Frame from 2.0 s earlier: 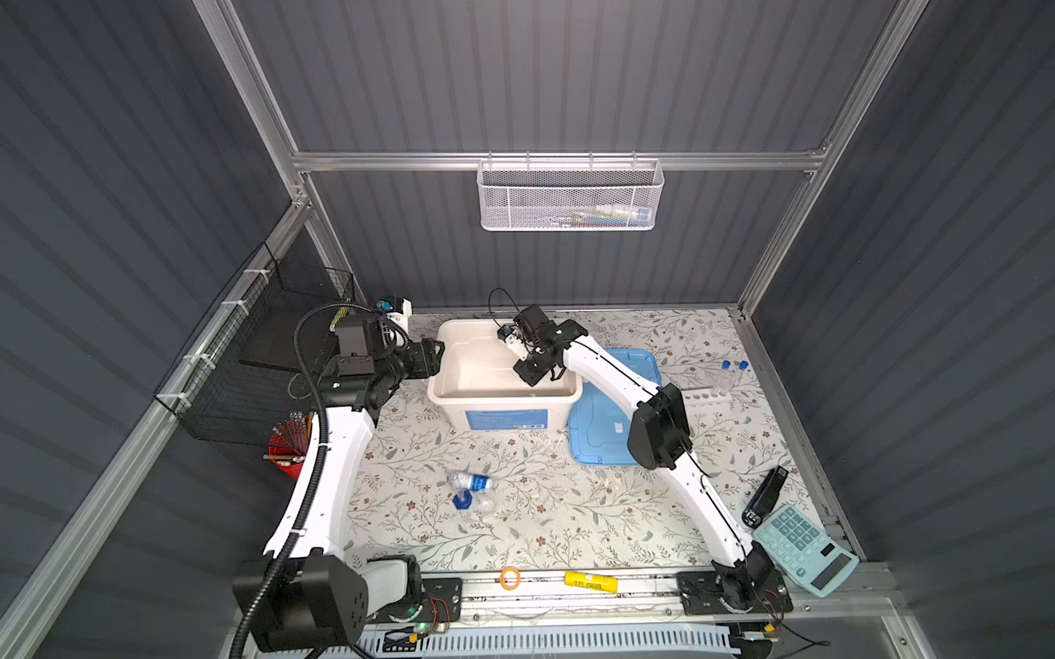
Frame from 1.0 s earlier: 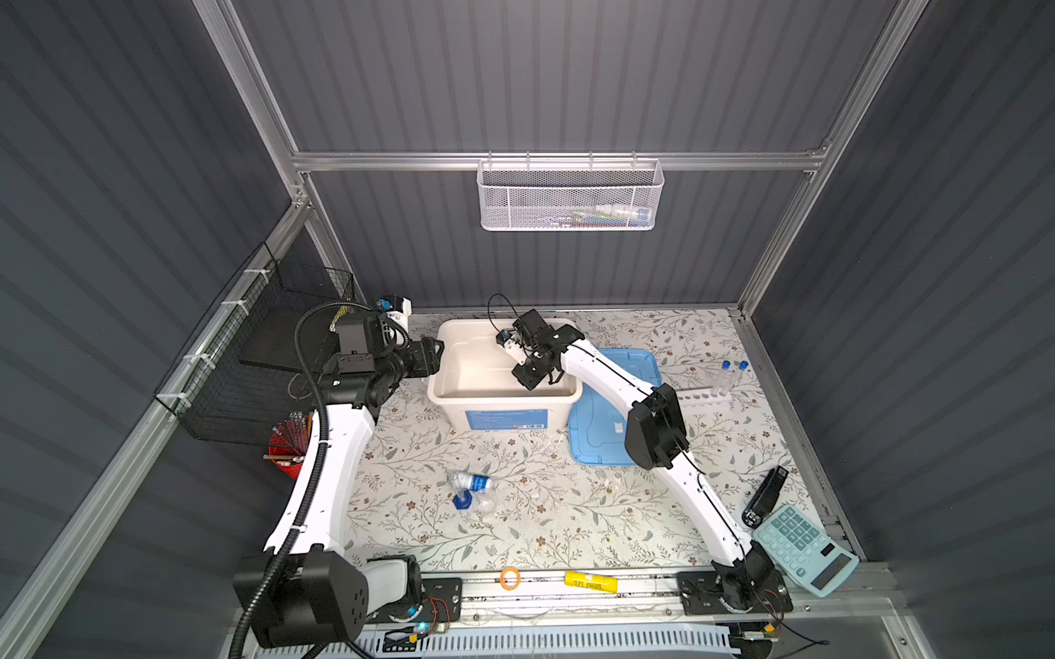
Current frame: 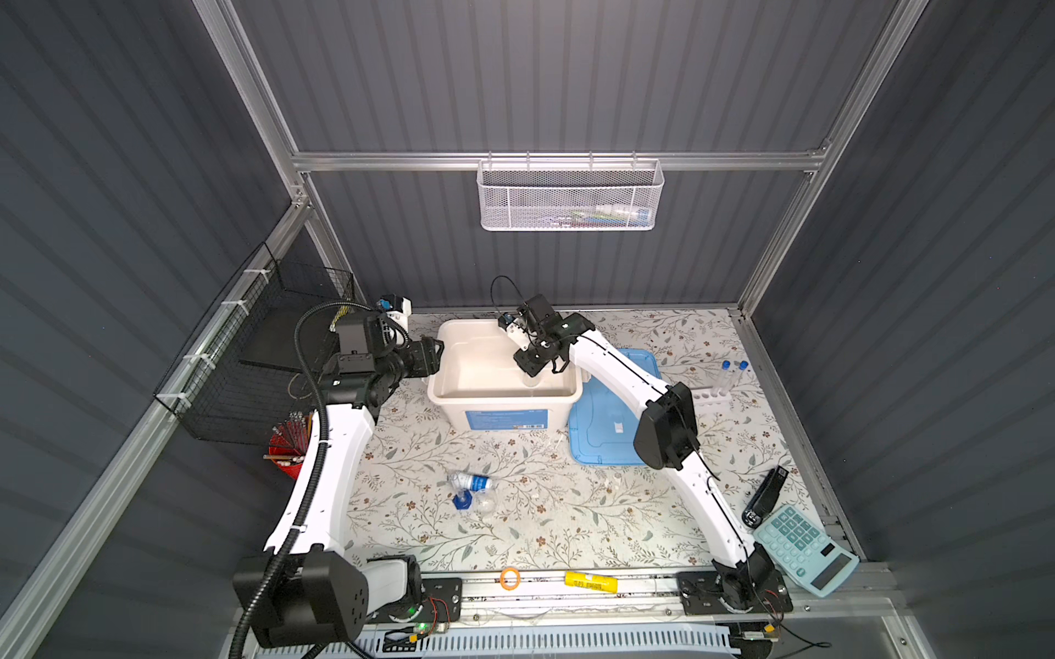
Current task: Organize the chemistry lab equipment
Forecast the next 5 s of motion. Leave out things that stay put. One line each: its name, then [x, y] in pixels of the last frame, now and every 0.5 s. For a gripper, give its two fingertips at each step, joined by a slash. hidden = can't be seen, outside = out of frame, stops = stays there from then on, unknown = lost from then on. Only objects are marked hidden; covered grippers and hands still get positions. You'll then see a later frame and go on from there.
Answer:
robot's left gripper: [415, 347]/[442, 345] [415, 346]/[442, 345] [412, 346]/[441, 345] [413, 371]/[444, 375] [417, 423]/[448, 426] [424, 430]/[449, 427] [414, 447]/[435, 436] [433, 456]/[451, 444] [430, 417]/[454, 414] [412, 425]/[442, 440] [438, 455]/[458, 476]
robot's right gripper: [519, 366]/[526, 358] [520, 362]/[528, 354] [523, 336]/[533, 328] [540, 341]/[553, 332] [553, 342]/[568, 332] [559, 347]/[574, 337] [558, 346]/[573, 336] [558, 346]/[573, 336] [559, 351]/[573, 341] stops

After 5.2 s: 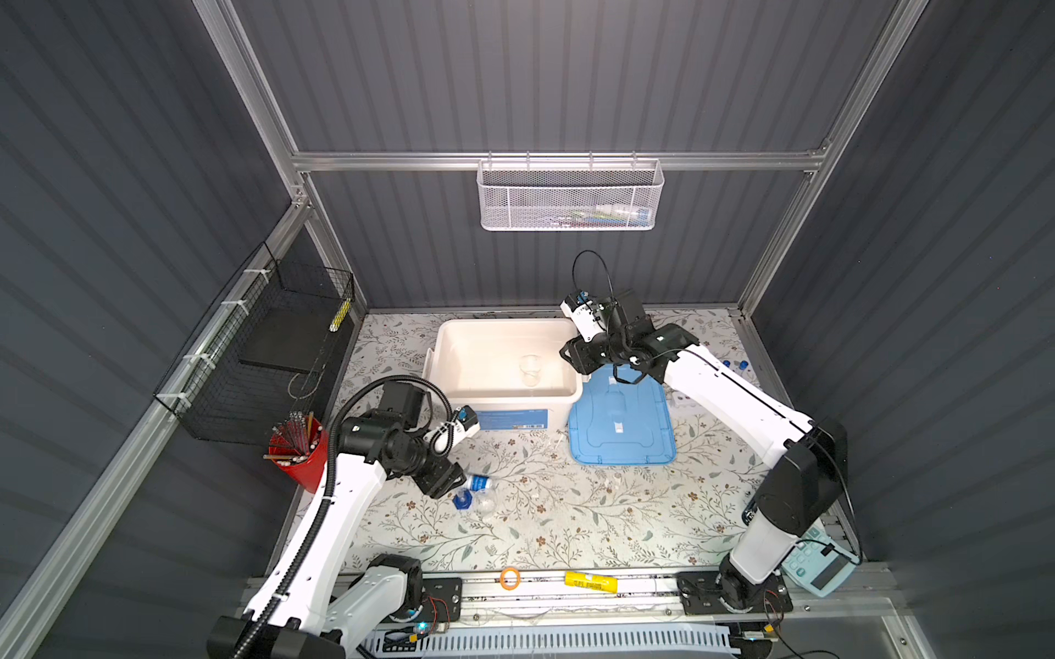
clear graduated cylinder with blue base: [457, 491] [457, 491] [457, 491] [457, 491] [457, 490] [456, 482] [455, 459] [455, 426] [450, 442] stops
robot's left gripper: [445, 459]/[463, 482] [445, 470]/[460, 493] [448, 470]/[459, 486] [451, 473]/[458, 484] [452, 476]/[457, 482] [453, 470]/[456, 475] [450, 448]/[454, 454] [453, 394]/[458, 401] [459, 365]/[464, 371] [441, 405]/[458, 420] [425, 426]/[447, 440]

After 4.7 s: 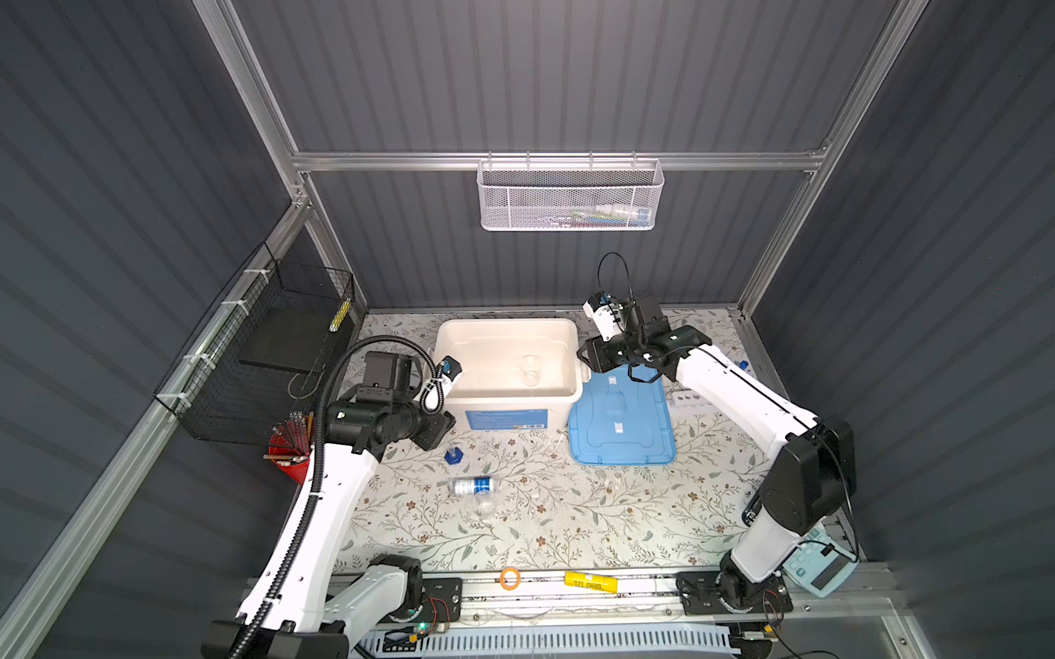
clear graduated cylinder with blue base: [448, 446] [448, 446] [448, 446] [448, 446] [448, 446] [447, 446] [446, 445] [445, 439] [443, 423] [448, 406] [463, 377]
robot's left gripper: [432, 408]/[453, 424] [427, 426]/[448, 440] [436, 425]/[448, 434] [439, 428]/[449, 435] [442, 431]/[450, 437] [444, 432]/[449, 436] [444, 433]/[448, 437] [441, 428]/[446, 432] [437, 403]/[442, 408] [439, 397]/[444, 402] [456, 357]/[460, 362]

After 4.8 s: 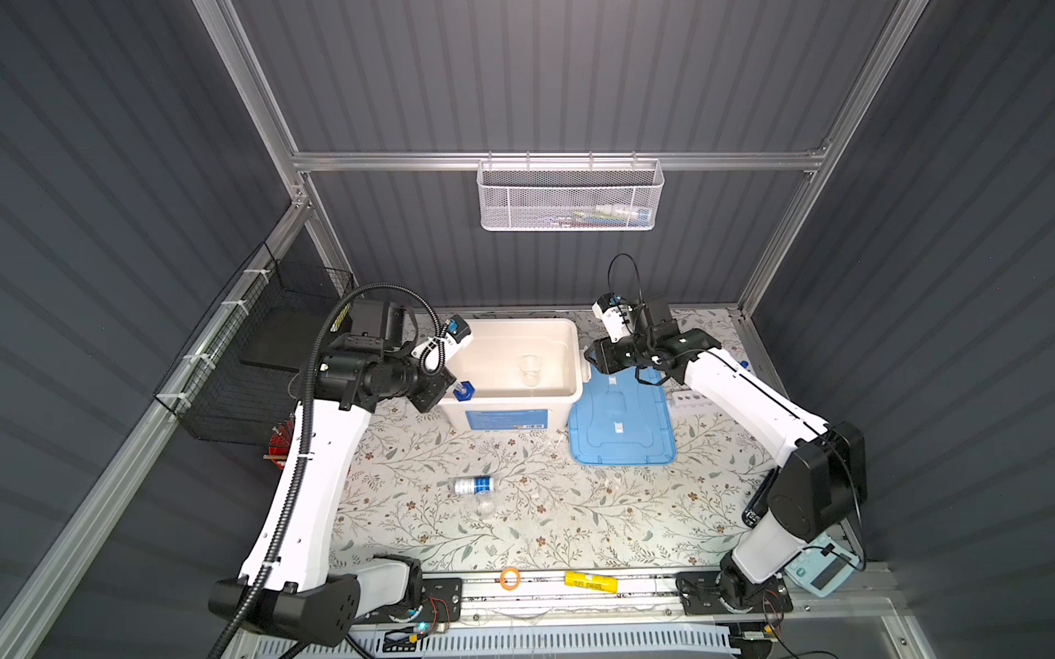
clear graduated cylinder with blue base: [455, 389] [473, 364] [477, 355] [474, 364] stops
robot's left gripper: [448, 375]/[453, 381] [467, 347]/[471, 352] [471, 336]/[474, 341] [472, 354]/[475, 358] [473, 352]/[476, 356] [471, 348]/[478, 357] [471, 340]/[478, 351] [466, 318]/[475, 332] [457, 310]/[469, 327] [435, 346]/[456, 362] [409, 379]/[448, 390]
robot's right gripper: [585, 356]/[599, 351] [586, 356]/[600, 352] [593, 352]/[607, 348] [599, 351]/[613, 347] [599, 354]/[614, 351] [599, 355]/[613, 352] [599, 355]/[613, 352] [598, 352]/[613, 349] [604, 347]/[619, 344] [578, 389]/[593, 380] [524, 476]/[538, 464]

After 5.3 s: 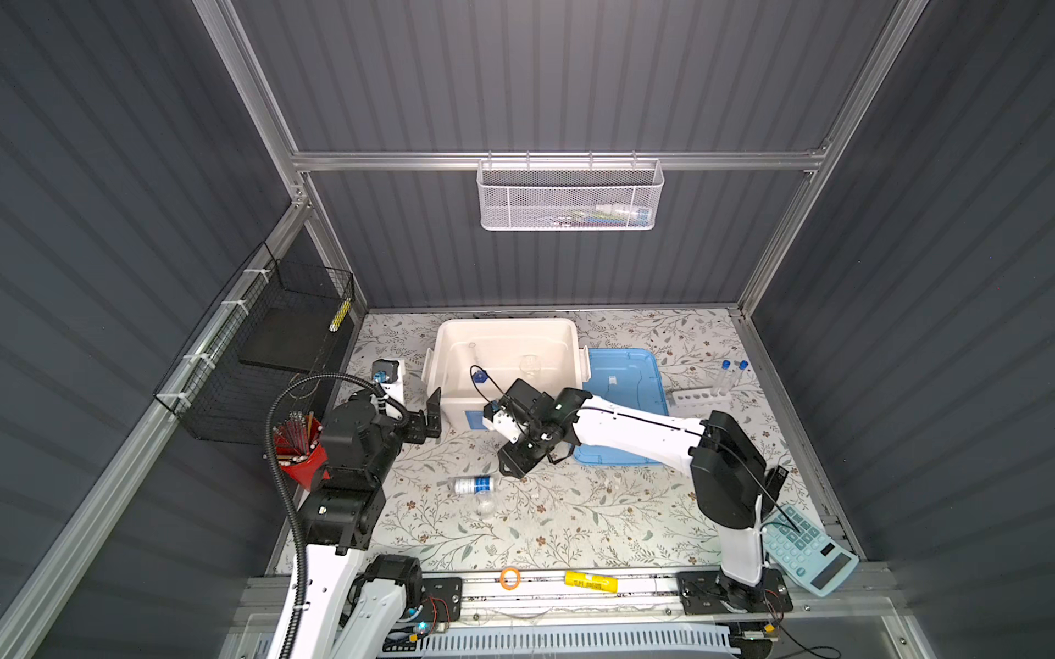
white bottle with blue label: [473, 486] [473, 486] [472, 486] [470, 486] [470, 486] [470, 486] [470, 487] [471, 487] [473, 479] [482, 467] [491, 435]
robot's left gripper: [387, 385]/[438, 390] [384, 385]/[435, 388] [406, 383]/[453, 391] [412, 384]/[458, 393] [413, 384]/[459, 393] [412, 382]/[458, 393] [412, 381]/[458, 392] [412, 381]/[458, 392] [412, 381]/[458, 392] [407, 380]/[454, 391] [404, 374]/[452, 385]
robot's right gripper: [502, 473]/[516, 461] [495, 484]/[506, 471] [490, 488]/[498, 476] [490, 485]/[499, 471] [490, 487]/[499, 474] [487, 484]/[494, 474] [489, 486]/[495, 477] [489, 485]/[493, 480] [493, 479]/[493, 478] [502, 467]/[502, 466] [519, 447]/[519, 446]

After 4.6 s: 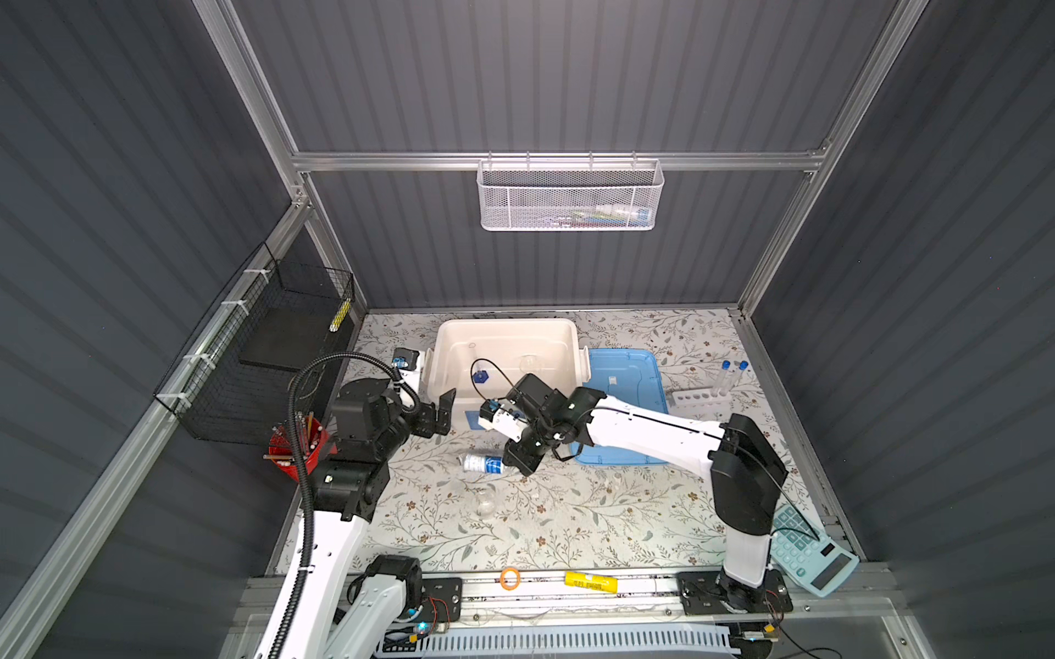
white bottle with blue label: [485, 465] [493, 428] [501, 390] [503, 375] [502, 373] [502, 379] [503, 389] [501, 392] hidden hidden hidden
robot's right gripper: [505, 463]/[506, 463] [519, 440]/[520, 439] [523, 386]/[524, 385] [529, 366]/[529, 365] [523, 375]/[524, 374] [520, 381]/[520, 380] [519, 387]/[520, 386] [518, 390]/[519, 389] [518, 392]/[520, 387] [518, 393]/[521, 386] [517, 377]/[521, 365]

